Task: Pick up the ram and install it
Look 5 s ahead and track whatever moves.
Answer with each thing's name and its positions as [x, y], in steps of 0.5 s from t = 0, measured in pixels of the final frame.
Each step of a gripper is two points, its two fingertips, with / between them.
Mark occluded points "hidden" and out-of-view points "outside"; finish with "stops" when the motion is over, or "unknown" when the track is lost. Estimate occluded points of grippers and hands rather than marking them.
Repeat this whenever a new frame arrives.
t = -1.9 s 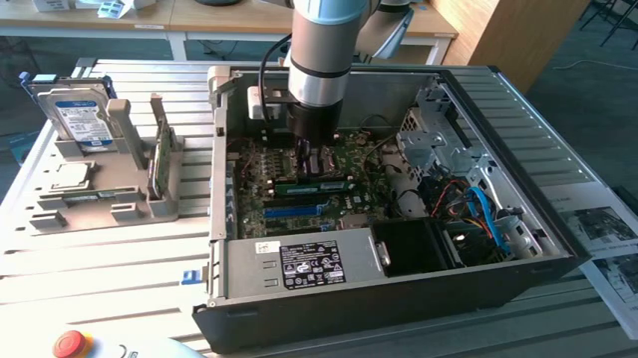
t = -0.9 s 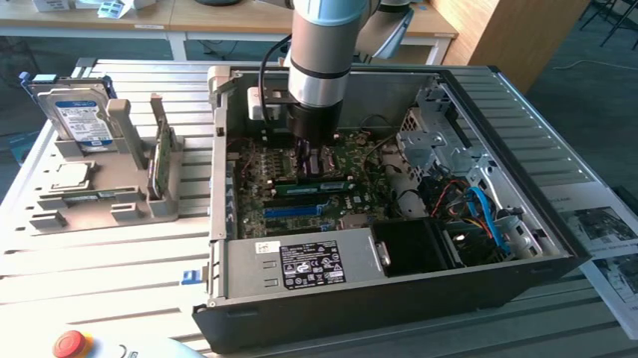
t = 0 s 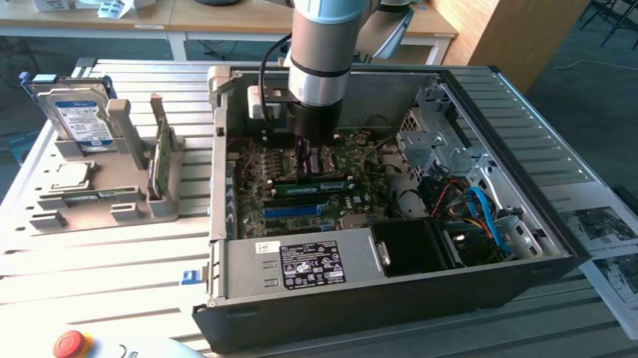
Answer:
gripper: [300, 183]/[300, 183] [300, 182]/[300, 182] [301, 180]/[301, 180] [301, 177]/[301, 177] [301, 174]/[301, 174] [301, 171]/[301, 171] [301, 168]/[301, 168] [301, 166]/[302, 166] [301, 165]/[301, 165] [303, 165]/[303, 165] [307, 165]/[307, 165]

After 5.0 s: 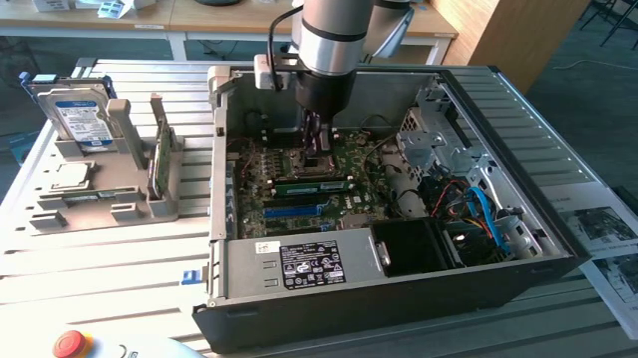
gripper: [307, 165]/[307, 165] [312, 166]/[312, 166] [316, 166]/[316, 166] [320, 166]/[320, 166] [319, 166]/[319, 166] [319, 166]/[319, 166] [319, 165]/[319, 165] [320, 161]/[320, 161] [320, 157]/[320, 157] [321, 152]/[321, 152] [322, 148]/[322, 148]

